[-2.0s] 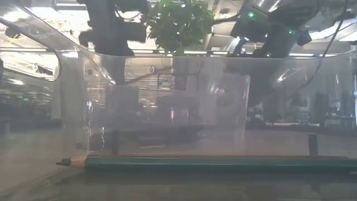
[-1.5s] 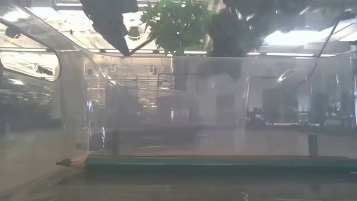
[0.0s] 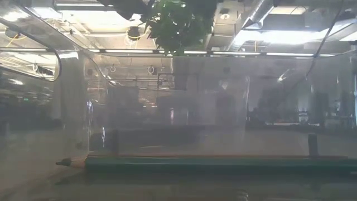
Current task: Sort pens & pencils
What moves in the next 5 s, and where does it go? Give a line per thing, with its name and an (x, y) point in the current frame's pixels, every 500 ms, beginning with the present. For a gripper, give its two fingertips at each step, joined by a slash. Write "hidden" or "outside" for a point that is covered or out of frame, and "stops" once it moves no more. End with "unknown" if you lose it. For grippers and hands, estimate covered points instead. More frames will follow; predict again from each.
clear plastic bin: (178, 120) (178, 120) (178, 120) (178, 120) (178, 120) (178, 120) (179, 120) (183, 120) (186, 120) stops
teal pencil: (208, 164) (208, 164) (208, 164) (208, 164) (208, 164) (208, 164) (209, 164) (213, 165) (217, 166) stops
orange pencil: (206, 159) (206, 159) (206, 159) (206, 159) (206, 159) (206, 159) (207, 159) (212, 159) (217, 159) (220, 159) (220, 159)
left gripper: (134, 20)/(148, 18) (136, 22)/(151, 18) (136, 26)/(149, 23) (123, 44)/(133, 43) (111, 54)/(119, 52) (99, 50)/(109, 45) (88, 49)/(100, 40) (83, 57)/(99, 40) (78, 65)/(98, 41) (73, 64)/(97, 40) outside
right gripper: (192, 29)/(205, 27) (190, 22)/(205, 18) (191, 17)/(207, 12) (205, 17)/(216, 18) (213, 18)/(221, 21) outside outside outside outside (199, 64)/(221, 73) outside

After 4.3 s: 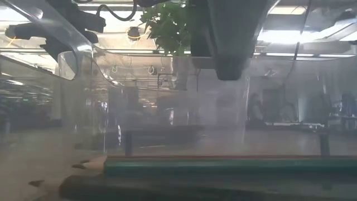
left gripper: (75, 70)/(97, 41) outside outside outside (97, 25)/(99, 21) (83, 42)/(86, 38) (69, 61)/(71, 56) (65, 66)/(68, 61) stops
right gripper: (201, 68)/(229, 79) outside outside outside (258, 12)/(262, 16) (265, 28)/(268, 31) (272, 45)/(274, 48) (273, 53)/(274, 56) stops

